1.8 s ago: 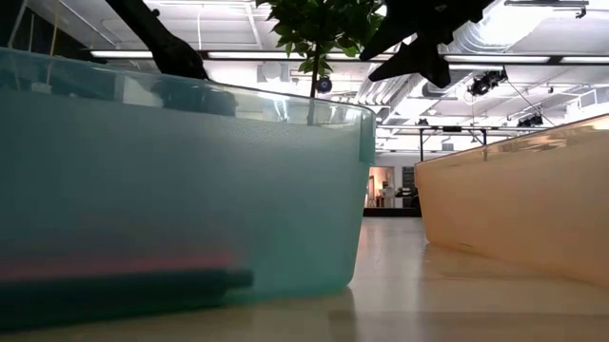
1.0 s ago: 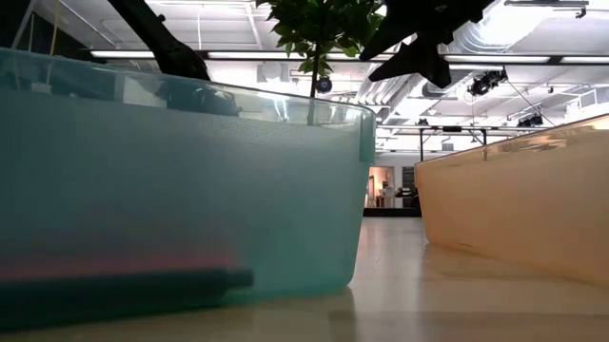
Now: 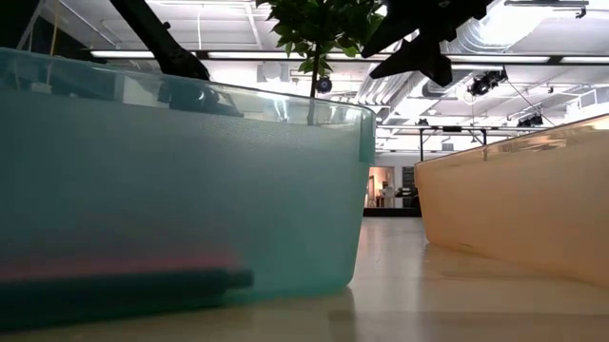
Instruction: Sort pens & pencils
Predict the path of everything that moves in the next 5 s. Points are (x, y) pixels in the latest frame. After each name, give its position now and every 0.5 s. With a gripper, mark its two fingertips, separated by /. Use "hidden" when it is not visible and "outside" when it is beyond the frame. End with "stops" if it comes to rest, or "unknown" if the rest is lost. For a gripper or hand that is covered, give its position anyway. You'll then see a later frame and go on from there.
robot's left gripper: (182, 202)/(181, 201) (182, 202)/(181, 201) (188, 196)/(187, 195) (187, 201)/(186, 200) (185, 205)/(184, 205) (185, 205)/(184, 205) (183, 205)/(183, 205) (179, 201)/(179, 201) (169, 187)/(169, 187) (160, 163)/(160, 163) (142, 120)/(142, 120)

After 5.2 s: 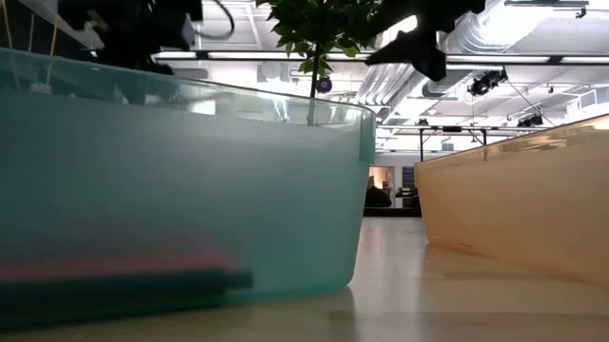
robot's left gripper: (140, 95)/(140, 95) (179, 19)/(179, 19) outside outside outside outside outside outside outside outside outside
robot's right gripper: (361, 41)/(367, 62) outside/(348, 2) outside outside outside outside outside outside outside outside outside

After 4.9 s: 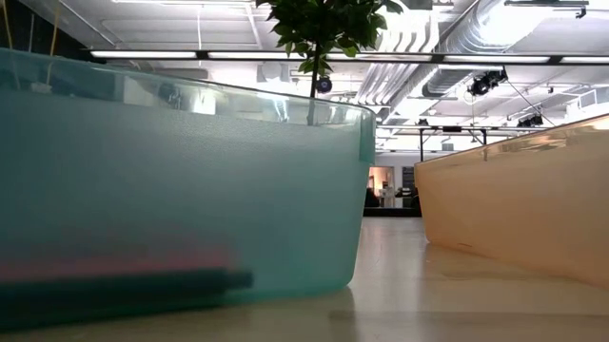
robot's left gripper: outside outside outside outside outside outside (185, 8)/(185, 8) (186, 70)/(186, 70) (194, 127)/(194, 126) (199, 152)/(199, 151) (207, 157)/(207, 157)
robot's right gripper: outside outside outside outside outside outside outside/(525, 17) (399, 12)/(406, 27) (385, 30)/(392, 42) (403, 62)/(409, 69) (407, 75)/(412, 80)

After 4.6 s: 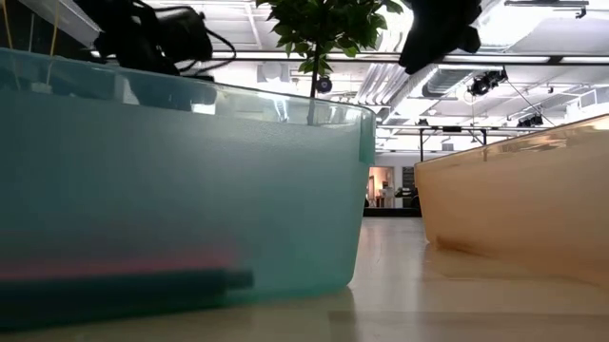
robot's left gripper: (198, 154)/(198, 154) (210, 154)/(210, 154) (201, 170)/(201, 170) (209, 175)/(209, 175) (209, 181)/(209, 181) (207, 183)/(206, 181) (202, 192)/(202, 191) (200, 193)/(200, 192) (199, 193)/(198, 191) (196, 199)/(196, 198) (197, 203)/(196, 202)
robot's right gripper: (402, 66)/(408, 73) (411, 75)/(415, 80) (429, 78)/(434, 85) (432, 83)/(437, 90) stops

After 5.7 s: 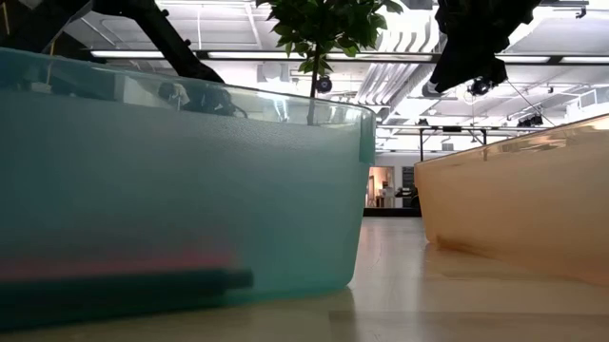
robot's left gripper: (197, 205)/(197, 204) (197, 205)/(197, 205) (194, 205)/(194, 205) (189, 186)/(189, 186) (181, 166)/(181, 165) (152, 127)/(152, 126) (116, 81)/(116, 81) (142, 14)/(141, 13) outside outside outside
robot's right gripper: (432, 83)/(436, 90) (432, 83)/(436, 90) (432, 83)/(436, 90) (432, 83)/(436, 90) (427, 79)/(432, 86) (422, 71)/(425, 79) (409, 32)/(412, 45) outside outside outside outside

